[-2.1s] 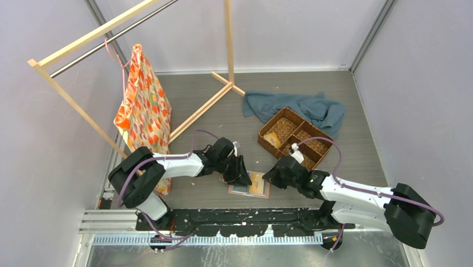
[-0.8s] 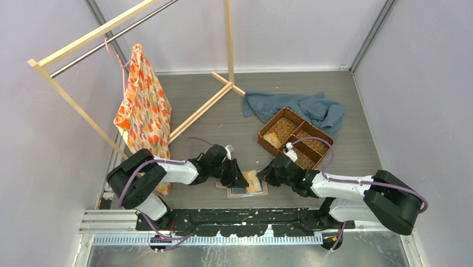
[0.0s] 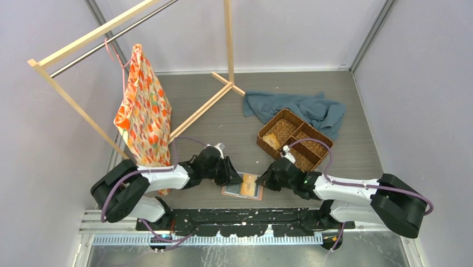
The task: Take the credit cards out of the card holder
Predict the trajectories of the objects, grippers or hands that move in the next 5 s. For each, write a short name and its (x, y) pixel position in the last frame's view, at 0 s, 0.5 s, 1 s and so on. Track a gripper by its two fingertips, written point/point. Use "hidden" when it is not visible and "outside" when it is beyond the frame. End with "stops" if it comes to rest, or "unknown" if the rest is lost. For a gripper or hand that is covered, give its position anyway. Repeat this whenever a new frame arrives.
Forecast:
robot's left gripper: (239, 181)/(242, 180) (238, 182)/(241, 180) (240, 183)/(243, 181) (238, 182)/(241, 181) (239, 183)/(242, 182) (237, 183)/(241, 181) (236, 182)/(240, 180) (235, 182)/(238, 180) (233, 181)/(238, 179) (231, 181)/(235, 179) (229, 182)/(234, 181)

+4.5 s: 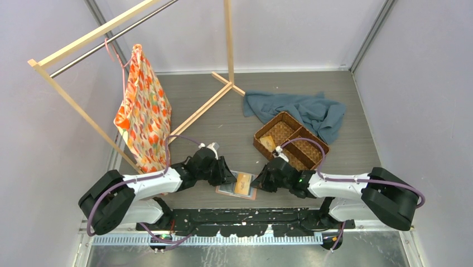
brown wicker basket: (291, 142) (291, 142) (291, 142) (291, 142) (289, 143) (288, 144) (288, 144) (289, 142) (293, 136) (298, 127) (298, 127)
blue-grey cloth: (297, 113) (297, 113) (297, 113) (297, 113) (297, 113) (297, 113) (297, 113) (297, 113) (297, 109) (296, 103) (296, 103)
robot's right gripper: (251, 185)/(253, 185) (252, 182)/(253, 183) (251, 185)/(252, 186) (248, 184)/(249, 185) (246, 183)/(247, 184) (244, 183)/(245, 183) (247, 182)/(253, 184) (264, 179)/(273, 184) (266, 167)/(276, 171) (270, 147)/(280, 153) (250, 170)/(260, 174)

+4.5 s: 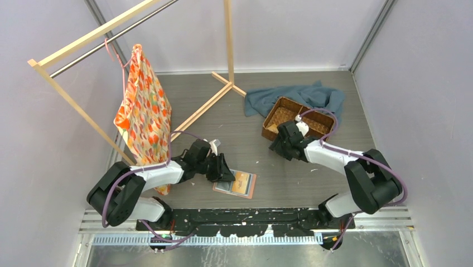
robot's left gripper: (230, 179)/(234, 178) (227, 180)/(232, 178) (227, 180)/(231, 179) (226, 180)/(230, 179) (226, 180)/(231, 179) (226, 181)/(231, 179) (220, 180)/(225, 178) (221, 180)/(226, 179) (218, 175)/(224, 173) (220, 180)/(225, 179) (224, 180)/(229, 178)
robot's right gripper: (271, 148)/(280, 153) (251, 168)/(260, 172) (263, 154)/(273, 158) (291, 141)/(301, 147) (257, 176)/(266, 180) (244, 180)/(252, 184) (243, 178)/(250, 182) (242, 178)/(250, 182) (239, 175)/(246, 179) stops

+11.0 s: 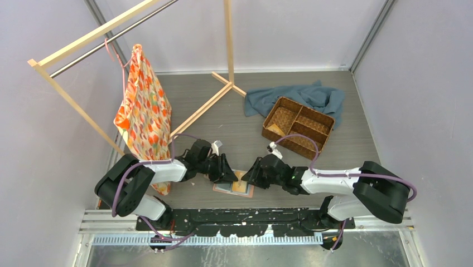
flat card holder with cards: (234, 183) (233, 183) (232, 182) (230, 182) (228, 181) (228, 181) (228, 181) (225, 181) stops
robot's left gripper: (233, 181)/(237, 179) (233, 181)/(237, 179) (232, 181)/(236, 179) (227, 181)/(231, 179) (222, 181)/(226, 179) stops
robot's right gripper: (242, 178)/(248, 181) (244, 180)/(246, 180) (243, 178)/(243, 178) (238, 178)/(238, 178) (241, 179)/(242, 180) (244, 178)/(245, 179) (241, 180)/(242, 181) (237, 180)/(238, 181) stops

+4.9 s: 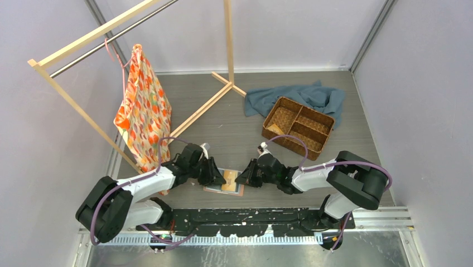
robot's left gripper: (223, 183)/(225, 182) (223, 183)/(223, 183) (222, 181)/(222, 181) (219, 183)/(223, 181) (220, 181)/(225, 179) (221, 182)/(224, 180) (221, 182)/(221, 181) (217, 178)/(218, 178) (206, 179)/(215, 175) stops

